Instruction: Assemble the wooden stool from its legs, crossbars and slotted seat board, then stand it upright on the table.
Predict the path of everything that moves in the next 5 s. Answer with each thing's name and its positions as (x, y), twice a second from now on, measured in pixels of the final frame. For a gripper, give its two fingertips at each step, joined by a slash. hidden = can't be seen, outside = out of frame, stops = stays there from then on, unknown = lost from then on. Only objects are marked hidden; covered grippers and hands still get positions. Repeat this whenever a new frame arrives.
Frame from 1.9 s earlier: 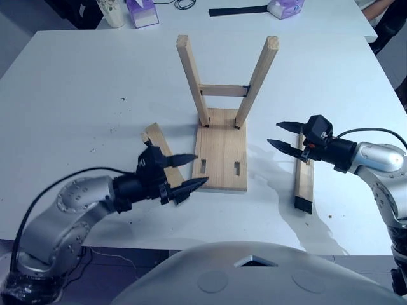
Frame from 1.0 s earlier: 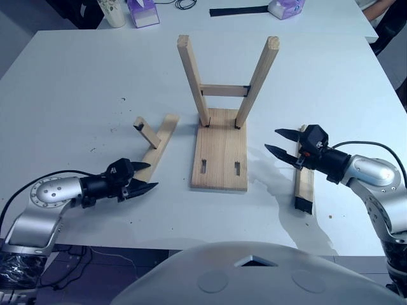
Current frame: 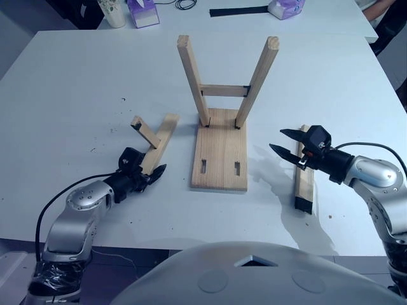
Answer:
wooden leg with attached crossbar: (153, 146) (151, 137) (107, 28) (179, 62) (221, 85) (223, 88) (225, 93) (256, 92) (262, 119) (259, 142) (261, 146)
left gripper: (146, 154)/(167, 164) (142, 147)/(158, 152) (115, 58)/(133, 64) (172, 92)/(188, 108) (206, 114)/(220, 137) (207, 116)/(221, 140) (209, 119)/(221, 144) (180, 119)/(192, 138) (167, 119)/(179, 136) stops
right gripper: (280, 130)/(269, 144) (279, 128)/(269, 142) (282, 78)/(271, 97) (255, 78)/(248, 104) (225, 79)/(230, 112) (223, 98)/(218, 126) (225, 102)/(219, 126) (251, 96)/(246, 118) (258, 120)/(256, 139) (255, 140)/(254, 159) (255, 143)/(255, 163)

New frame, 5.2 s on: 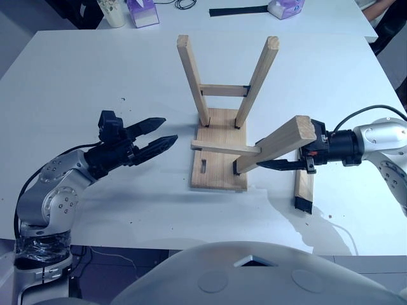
slotted wooden leg with black tip: (305, 168) (305, 168) (305, 168) (305, 168) (305, 168) (305, 168) (305, 168) (305, 168) (306, 168) (313, 141) (332, 74)
left gripper: (167, 119)/(178, 135) (164, 119)/(177, 135) (162, 120)/(175, 135) (160, 119)/(173, 134) (161, 119)/(175, 134) (167, 116)/(179, 132) (166, 116)/(179, 133) (152, 121)/(168, 135) (133, 122)/(151, 133) (130, 100)/(151, 111) (128, 55)/(152, 66)
right gripper: (256, 144)/(256, 163) (256, 144)/(256, 164) (256, 144)/(256, 165) (259, 143)/(258, 163) (262, 140)/(262, 159) (254, 141)/(256, 160) (257, 141)/(258, 160) (290, 147)/(278, 164) (320, 170)/(293, 177) (322, 156)/(299, 160) (343, 91)/(319, 96)

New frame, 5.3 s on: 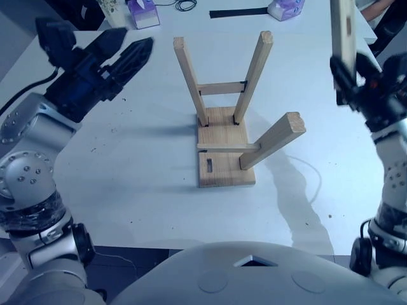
slotted wooden leg with black tip: (343, 33) (285, 27) (242, 41) (214, 56) (200, 55) (175, 66) (151, 119) (163, 137) (175, 142) (177, 144) (176, 146)
left gripper: (127, 29)/(153, 38) (215, 5)/(232, 33) (239, 19)/(251, 57) (242, 41)/(250, 81) (226, 48)/(233, 80) (194, 57)/(200, 83) (167, 112)/(172, 136) (175, 131)/(180, 152) (185, 136)/(190, 155) (187, 138)/(191, 157) (186, 139)/(191, 158)
right gripper: (356, 53)/(331, 57) (308, 41)/(293, 74) (281, 61)/(269, 98) (267, 79)/(257, 116) (272, 77)/(269, 116) (296, 69)/(297, 105) (319, 82)/(313, 107) (311, 92)/(306, 115) (304, 94)/(302, 118) (302, 95)/(299, 120) (300, 97)/(297, 122)

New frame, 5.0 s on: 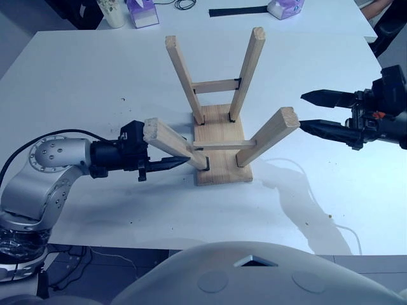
slotted wooden seat board with two braced legs: (219, 125) (223, 122) (225, 112) (224, 111) (224, 110) (220, 109) (216, 110) (215, 109) (216, 108) (216, 110) (216, 111)
wooden leg with attached crossbar: (256, 140) (256, 136) (262, 119) (263, 118) (263, 116) (260, 114) (254, 115) (253, 114) (255, 112) (259, 112) (260, 111)
slotted wooden leg with black tip: (176, 146) (186, 137) (198, 125) (199, 124) (201, 124) (198, 124) (192, 123) (192, 122) (195, 121) (201, 124) (204, 126)
left gripper: (186, 139)/(191, 158) (195, 133)/(198, 152) (203, 122)/(209, 140) (205, 121)/(210, 138) (206, 120)/(211, 137) (203, 120)/(209, 137) (198, 120)/(203, 137) (198, 118)/(203, 135) (201, 117)/(206, 135) (205, 123)/(211, 147) (189, 121)/(198, 146)
right gripper: (300, 97)/(297, 122) (300, 93)/(295, 118) (298, 0)/(280, 25) (279, 13)/(264, 28) (261, 25)/(248, 30) outside (294, 76)/(264, 89) (288, 75)/(268, 79) (284, 73)/(272, 74) (303, 77)/(276, 91) (297, 117)/(272, 144)

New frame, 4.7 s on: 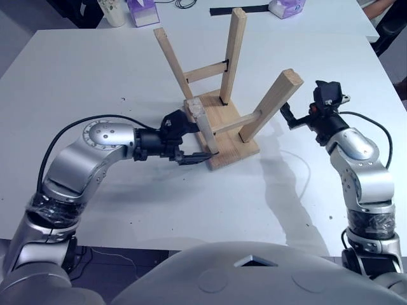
slotted wooden seat board with two braced legs: (216, 111) (216, 111) (220, 111) (216, 113) (210, 117) (209, 117) (212, 118) (214, 127) (212, 138) (212, 150) (212, 158)
wooden leg with attached crossbar: (261, 112) (260, 111) (271, 105) (273, 95) (270, 87) (269, 87) (271, 87) (270, 94) (263, 103) (255, 119) (247, 139)
slotted wooden leg with black tip: (204, 126) (204, 126) (222, 126) (242, 125) (258, 127) (258, 127) (264, 128) (272, 123) (276, 114) (272, 111) (260, 114)
left gripper: (207, 127)/(214, 154) (177, 118)/(188, 140) (210, 126)/(216, 151) (232, 134)/(236, 161) (217, 144)/(222, 168) (159, 138)/(167, 154) (160, 117)/(170, 132) (169, 126)/(178, 143) (161, 141)/(170, 160) (156, 152)/(164, 172) (150, 156)/(158, 176)
right gripper: (316, 81)/(279, 102) (285, 142)/(266, 172) (268, 147)/(253, 176) (277, 129)/(258, 156) (289, 121)/(270, 145) (293, 133)/(275, 154) (283, 135)/(267, 157) (285, 137)/(271, 162) (291, 144)/(278, 172) (292, 150)/(281, 182) (292, 151)/(281, 183)

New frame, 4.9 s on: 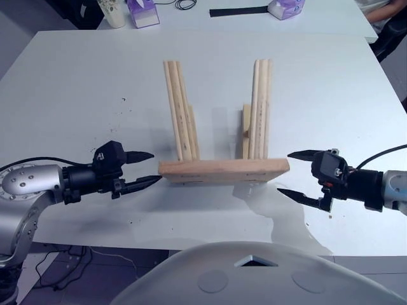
slotted wooden seat board with two braced legs: (212, 158) (212, 157) (213, 157) (219, 155) (220, 155) (218, 155) (216, 156) (218, 138) (224, 108) (223, 86) (217, 69)
wooden leg with attached crossbar: (247, 139) (247, 139) (248, 139) (253, 139) (254, 140) (253, 139) (251, 141) (254, 124) (261, 93) (261, 75) (256, 67)
slotted wooden leg with black tip: (260, 114) (259, 113) (261, 113) (267, 113) (268, 114) (267, 114) (266, 113) (270, 118) (277, 125) (274, 121) (264, 108)
left gripper: (155, 156)/(162, 177) (144, 158)/(150, 177) (168, 164)/(173, 181) (173, 166)/(178, 178) (176, 167)/(180, 183) (180, 169)/(184, 182) (180, 171)/(184, 181) (173, 162)/(179, 172) (163, 146)/(173, 152) (153, 133)/(166, 138) (143, 123)/(159, 128)
right gripper: (287, 155)/(277, 189) (301, 143)/(290, 172) (276, 163)/(269, 189) (269, 167)/(264, 186) (266, 171)/(262, 184) (265, 172)/(261, 183) (265, 173)/(261, 185) (280, 160)/(276, 170) (304, 135)/(301, 142) (313, 121)/(309, 126) (311, 114)/(305, 117)

